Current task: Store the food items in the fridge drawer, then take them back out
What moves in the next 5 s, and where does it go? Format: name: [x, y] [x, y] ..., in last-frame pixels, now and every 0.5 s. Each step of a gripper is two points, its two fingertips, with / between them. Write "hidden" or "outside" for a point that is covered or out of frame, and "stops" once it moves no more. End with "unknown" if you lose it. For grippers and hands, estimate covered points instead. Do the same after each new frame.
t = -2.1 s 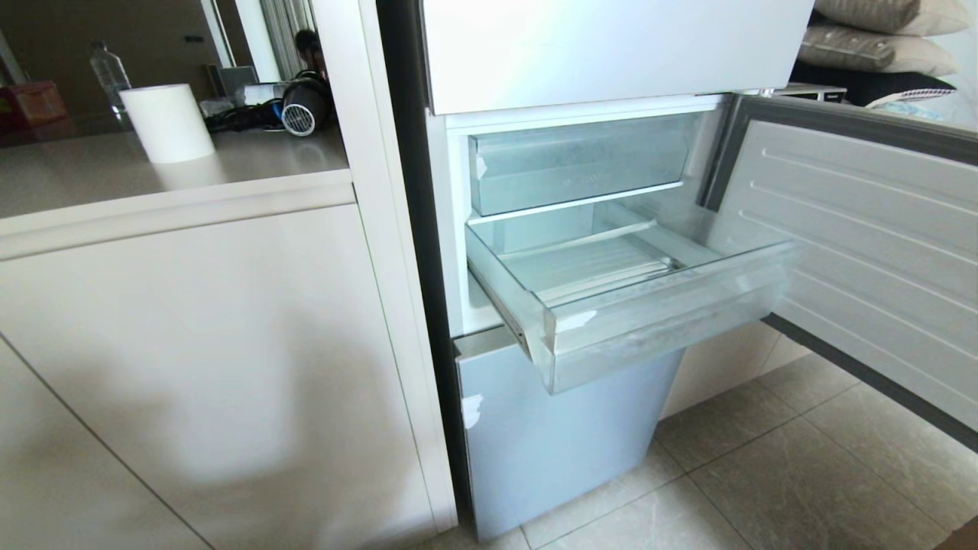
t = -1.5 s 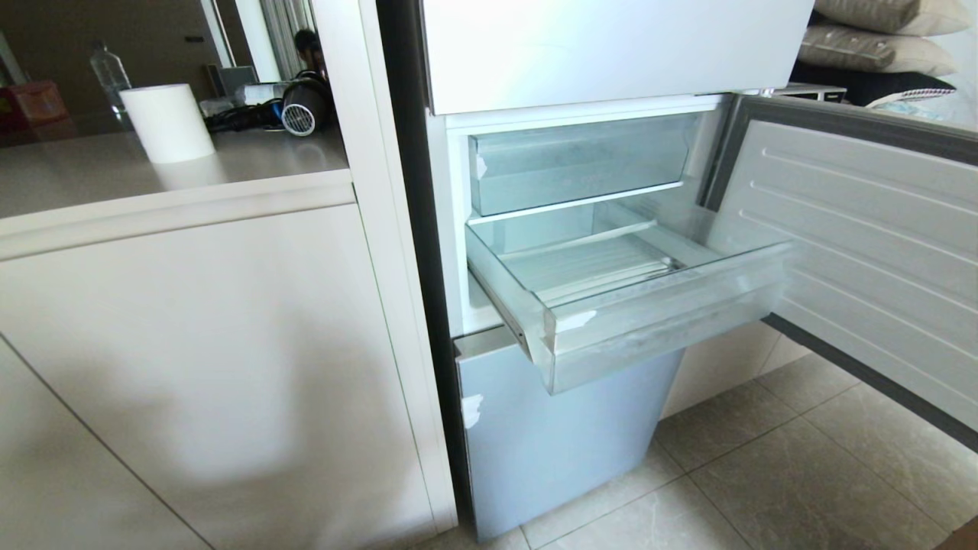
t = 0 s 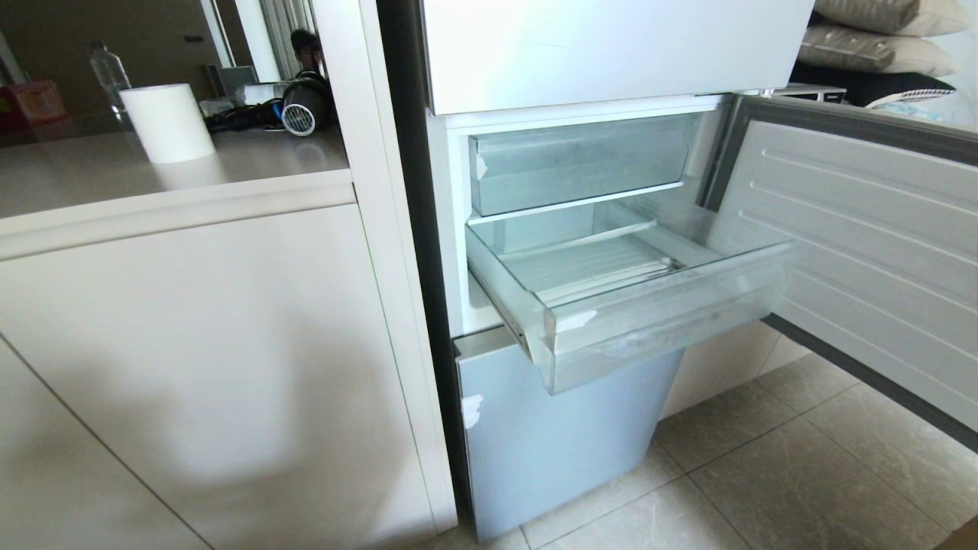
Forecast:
red apple: hidden hidden hidden hidden [898, 293] [863, 222] [814, 193] [761, 194] [753, 190] [722, 200] [692, 202]
robot's right gripper: outside outside outside [894, 379]/[963, 391] [832, 284]/[889, 286] [807, 212]/[860, 214] [754, 194]/[801, 196] [710, 194]/[754, 197] [713, 191]/[757, 193] [681, 202]/[724, 196] [655, 200]/[697, 193]

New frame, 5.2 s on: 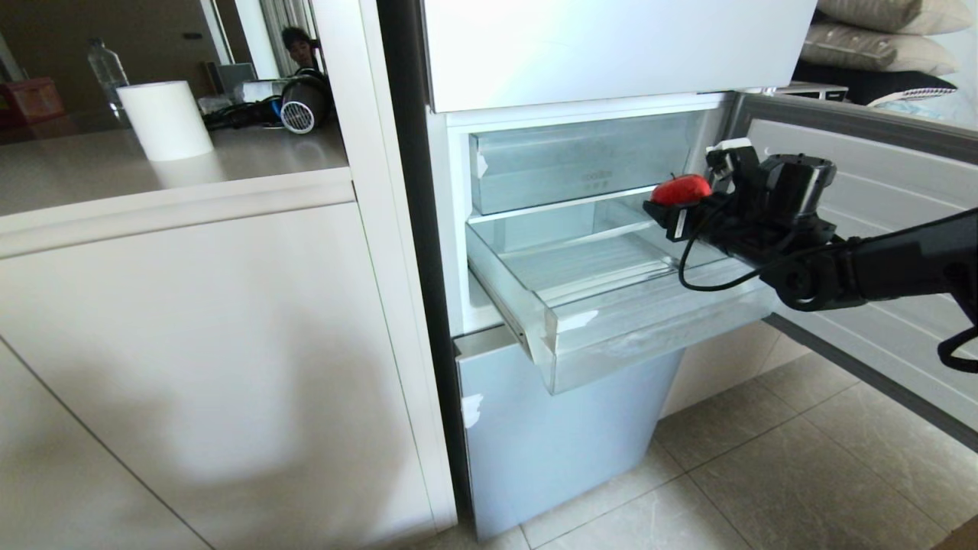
red apple: [682, 200] [669, 216] [663, 217] [657, 225] [655, 231] [654, 235] stops
robot's right gripper: [649, 202]/[689, 195] [637, 216]/[675, 210] [633, 218]/[670, 213] [627, 230]/[663, 225] [623, 235]/[664, 229] [632, 212]/[672, 209] [706, 187]/[708, 187] [864, 247]/[866, 247] outside outside outside

